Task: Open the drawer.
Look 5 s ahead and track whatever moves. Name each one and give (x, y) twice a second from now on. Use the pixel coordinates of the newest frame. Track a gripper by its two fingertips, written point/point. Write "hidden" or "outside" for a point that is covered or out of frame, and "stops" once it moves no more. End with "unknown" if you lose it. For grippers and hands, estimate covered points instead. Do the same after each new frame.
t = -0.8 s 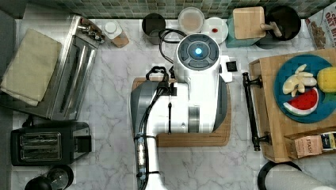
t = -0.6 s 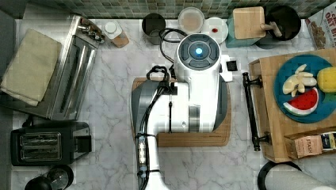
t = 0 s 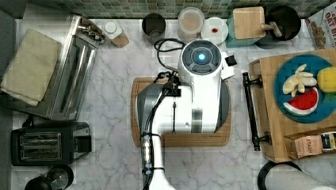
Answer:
wooden drawer with black handle: (292, 107) (292, 107) (292, 107) (292, 107) (292, 107) (292, 107) (292, 107) (292, 107) (291, 107) (284, 108) (273, 110)
gripper: (207, 93)/(183, 82) (219, 97)/(194, 96) (241, 102)/(216, 103) (256, 103)/(230, 105) (260, 109)/(236, 113) (258, 107)/(234, 111) (258, 104)/(235, 108) (258, 104)/(235, 107) (254, 109)/(233, 111) (249, 110)/(227, 112) (236, 110)/(214, 111)

